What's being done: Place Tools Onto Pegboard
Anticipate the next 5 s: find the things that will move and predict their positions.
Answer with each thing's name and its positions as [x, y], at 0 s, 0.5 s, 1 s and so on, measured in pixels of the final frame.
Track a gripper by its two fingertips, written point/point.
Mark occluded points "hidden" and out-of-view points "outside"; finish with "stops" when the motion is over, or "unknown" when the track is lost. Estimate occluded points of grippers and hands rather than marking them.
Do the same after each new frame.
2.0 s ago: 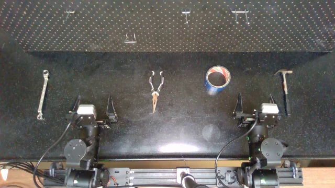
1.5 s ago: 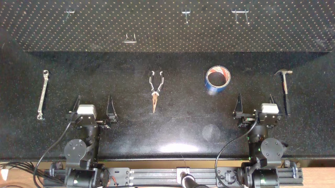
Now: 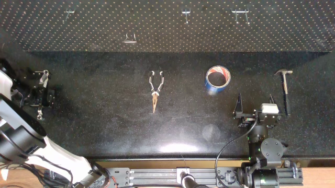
silver ring wrench: [43, 95] [44, 95] [71, 77] [68, 49] [73, 44] [76, 39] [78, 34] [80, 30] stops
robot's left gripper: [30, 103]/[54, 103] [42, 104]/[43, 104] [74, 86]/[75, 86] [74, 58]/[75, 57] [78, 54]/[79, 53] [76, 51]/[77, 50] [79, 48]/[79, 48] [76, 72]/[101, 66] [141, 84]/[167, 81] [144, 82]/[168, 82] [146, 79]/[169, 79]

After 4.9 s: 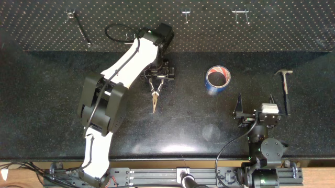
needle-nose pliers: [156, 90] [156, 90] [156, 90] [156, 90] [150, 80] [134, 53] [118, 27] [122, 32] [126, 36] [130, 40] [130, 40]
robot's left gripper: [145, 79]/[169, 79] [147, 79]/[171, 79] [150, 81]/[167, 81] [152, 83]/[165, 83] [150, 83]/[163, 83] [96, 17]/[114, 14] [109, 19]/[126, 17] [119, 26]/[134, 25] [46, 66]/[84, 68] [86, 95]/[114, 96] [86, 95]/[114, 96]

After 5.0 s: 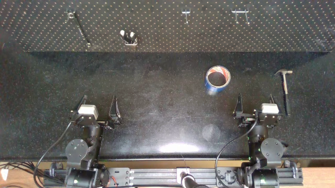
blue tape roll: [217, 79] [217, 79] [217, 79] [217, 79] [217, 79] [218, 79] [223, 77] [202, 47] [196, 30] [191, 21] [186, 15]
robot's right gripper: [239, 94]/[267, 95] [209, 57]/[231, 51] [202, 69]/[223, 70] [197, 70]/[218, 70] [195, 72]/[216, 72] [201, 75]/[212, 75] [207, 72]/[208, 72] [197, 52]/[198, 52] [179, 29]/[180, 28] [180, 17]/[181, 17] [174, 15]/[175, 15]

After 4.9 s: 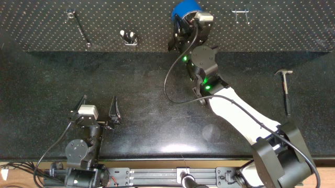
blue tape roll: [187, 15] [183, 18] [183, 20] [185, 22] stops
claw hammer with black handle: [285, 90] [285, 90] [285, 90] [285, 90] [285, 90] [285, 90] [285, 90] [290, 74] [265, 44] [241, 28] [239, 26]
robot's right gripper: [174, 14]/[175, 14] [171, 15]/[172, 15] [167, 19]/[172, 19] [163, 37]/[168, 36] [268, 103]/[290, 114] [276, 99]/[299, 99] [273, 97]/[295, 98] [284, 97]/[285, 97] [242, 49]/[243, 49] [234, 34]/[235, 34] [226, 99]/[252, 91]

